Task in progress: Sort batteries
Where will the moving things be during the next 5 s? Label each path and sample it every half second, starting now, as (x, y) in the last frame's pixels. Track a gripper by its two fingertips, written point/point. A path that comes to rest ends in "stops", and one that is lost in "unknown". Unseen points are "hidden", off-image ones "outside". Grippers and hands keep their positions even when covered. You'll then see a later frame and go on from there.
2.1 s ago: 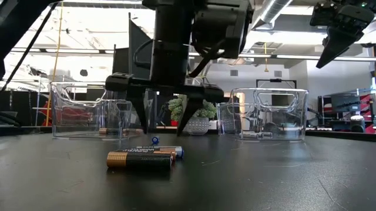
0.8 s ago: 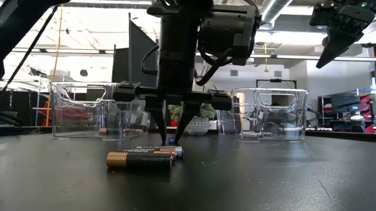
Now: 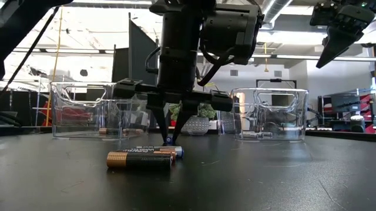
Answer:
silver and blue battery: (169, 140) (173, 116) (190, 84) (220, 75) (241, 90) (246, 111) (246, 129) (248, 133) stops
left gripper: (166, 143)/(173, 144) (169, 119)/(177, 120) (187, 86)/(193, 87) (219, 76)/(223, 77) (241, 91)/(244, 91) (245, 113)/(248, 112) (246, 131)/(248, 130) (245, 123)/(249, 130) (240, 84)/(246, 84) (222, 56)/(228, 52) (191, 42)/(198, 36)
right gripper: (319, 69)/(316, 67) (318, 68)/(315, 66) (317, 68)/(314, 66) (311, 65)/(308, 60) (307, 64)/(303, 57) (307, 66)/(302, 60) (306, 69)/(300, 63) (307, 69)/(301, 63) (311, 75)/(304, 69) (316, 92)/(309, 88) (318, 103)/(313, 100)

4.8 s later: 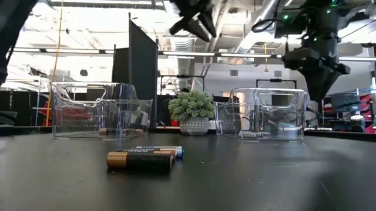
left gripper: (209, 42)/(215, 38) (163, 42)/(172, 35) (129, 59)/(140, 54) (106, 61)/(114, 55) (86, 68)/(93, 61) (81, 72)/(85, 66) (83, 70)/(87, 64) (85, 69)/(89, 61) stops
right gripper: (318, 103)/(313, 100) (317, 104)/(313, 100) (339, 81)/(334, 76) (364, 78)/(359, 76) outside outside outside outside outside outside outside

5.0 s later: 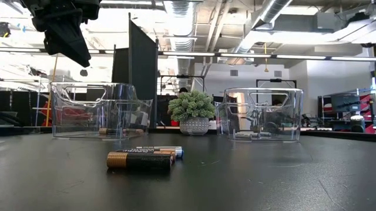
left gripper: (86, 67)/(90, 59) (87, 68)/(91, 59) (89, 69)/(93, 61) (89, 69)/(93, 65) (90, 69)/(93, 66) (91, 69)/(95, 66) (94, 69)/(97, 67) stops
right gripper: outside outside outside outside outside (339, 70)/(337, 68) (265, 55)/(262, 52) (256, 51)/(253, 48) (259, 52)/(256, 50) (276, 68)/(272, 65) (304, 87)/(299, 84)

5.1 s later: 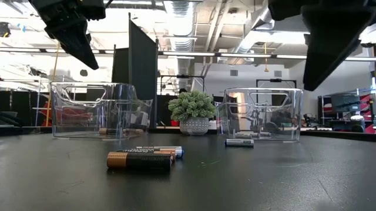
silver and blue battery: (239, 143) (239, 143) (239, 143) (239, 143) (240, 141) (243, 134) (245, 128) (244, 52) (235, 68) (243, 118) (245, 130)
right gripper: (310, 91)/(304, 88) (297, 91)/(292, 88) (278, 108)/(274, 104) (259, 139)/(255, 134) (255, 145)/(251, 140) (249, 139)/(245, 135) (243, 132)/(240, 130) (243, 56)/(240, 54) (234, 71)/(231, 69) (243, 121)/(240, 119) (245, 131)/(241, 129)

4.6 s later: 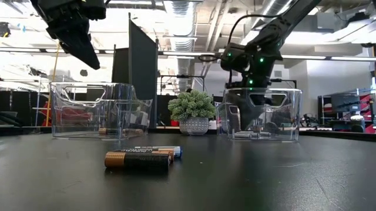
right gripper: (244, 131)/(241, 129) (245, 131)/(241, 129) (245, 124)/(240, 122) (269, 64)/(263, 59) outside outside outside outside outside outside outside

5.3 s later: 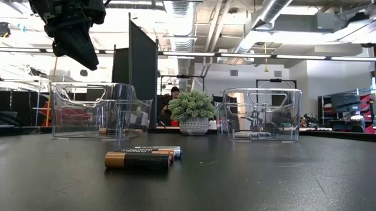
black and copper battery: hidden hidden hidden (357, 151) (356, 150) (365, 149) (370, 148) (374, 148) (338, 145) (303, 143) (275, 141)
right gripper: outside outside outside (360, 146)/(352, 144) (352, 132)/(344, 129) outside outside outside outside outside (345, 132)/(341, 130)

